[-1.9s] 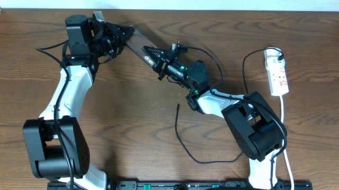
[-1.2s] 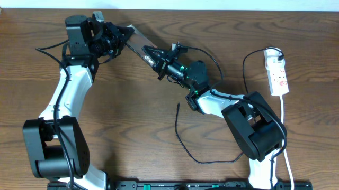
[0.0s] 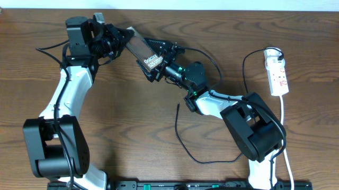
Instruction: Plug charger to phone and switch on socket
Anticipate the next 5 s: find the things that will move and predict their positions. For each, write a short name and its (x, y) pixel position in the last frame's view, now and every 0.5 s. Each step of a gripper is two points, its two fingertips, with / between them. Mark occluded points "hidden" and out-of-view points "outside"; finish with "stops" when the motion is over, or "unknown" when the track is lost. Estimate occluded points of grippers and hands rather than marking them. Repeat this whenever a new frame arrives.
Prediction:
Galaxy smartphone: (142, 49) (109, 46) (84, 56) (84, 59) stops
robot's left gripper: (131, 33)/(132, 32) (95, 32)/(95, 31) (73, 40)/(72, 40) stops
robot's right gripper: (145, 40)/(138, 60) (144, 42)/(138, 62) (142, 52)/(145, 67) (153, 62)/(171, 76) (165, 89)/(189, 98) (165, 110)/(187, 116) (168, 108)/(186, 112) (170, 110)/(185, 113) (171, 109)/(184, 112) (173, 110)/(183, 112) (177, 111)/(182, 111)

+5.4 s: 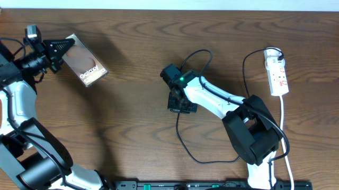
Galaxy smartphone: (85, 60) (85, 60) (85, 60) (85, 60) (85, 60) (85, 60) (85, 60) (88, 60) (90, 60) (94, 60) (105, 57)
black charger cable: (212, 162) (212, 162) (212, 162) (212, 162) (215, 165) (216, 169) (215, 168) (212, 159) (208, 149) (206, 141) (207, 139)
robot's left gripper: (74, 42)/(73, 41) (74, 42)/(73, 41) (74, 42)/(73, 41) (74, 42)/(73, 41) (74, 42)/(73, 41) (74, 42)/(73, 41) (74, 42)/(73, 41) (74, 42)/(73, 41) (74, 42)/(74, 41) (88, 39)/(88, 39) (100, 36)/(100, 35)
robot's right gripper: (178, 111)/(181, 111) (177, 110)/(180, 110) (177, 109)/(179, 110) (178, 110)/(178, 110) (179, 112)/(179, 112) (180, 121)/(180, 121) (177, 123)/(177, 123) (137, 115)/(137, 115) (121, 110)/(121, 110) (124, 98)/(124, 98) (126, 93)/(126, 93)

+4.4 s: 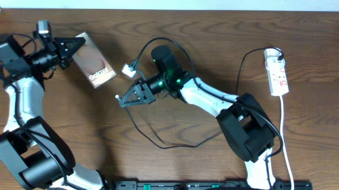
Galaxy smartphone: (92, 60) (103, 58) (109, 57) (111, 57) (114, 57) stops
robot's left gripper: (86, 40)/(85, 40) (97, 36)/(97, 36) (98, 36)/(98, 35) (100, 36)/(100, 35) (110, 36)/(110, 36) stops
robot's right gripper: (121, 103)/(121, 103) (126, 93)/(126, 93) (128, 97)/(128, 97) (129, 98)/(129, 98) (129, 98)/(129, 98) (128, 94)/(128, 94) (126, 90)/(126, 90) stops

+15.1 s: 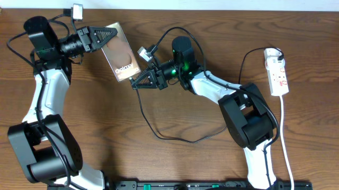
Galaxy smartphone: (120, 52) (120, 52) (120, 52) (120, 51) (119, 51) (119, 51) (120, 52) (120, 53) (106, 54) (101, 73) (104, 90)
black charger cable: (209, 136) (209, 136) (209, 136) (209, 136) (209, 136) (209, 136) (209, 136) (209, 136) (205, 133) (204, 138) (204, 145)
robot's left gripper: (116, 31)/(116, 31) (116, 31)/(116, 31) (116, 32)/(116, 32) (116, 31)/(116, 31) (116, 31)/(116, 31) (115, 31)/(116, 31) (116, 31)/(116, 31) (118, 33)/(118, 33) (104, 32)/(104, 32) (90, 58)/(90, 58) (98, 80)/(98, 79)
robot's right gripper: (133, 85)/(133, 85) (133, 85)/(133, 85) (132, 85)/(132, 85) (132, 84)/(132, 84) (132, 83)/(132, 83) (131, 82)/(131, 82) (131, 80)/(131, 78) (131, 79)/(131, 71) (134, 78)/(133, 70) (144, 71)/(143, 65) (145, 72)/(143, 66)

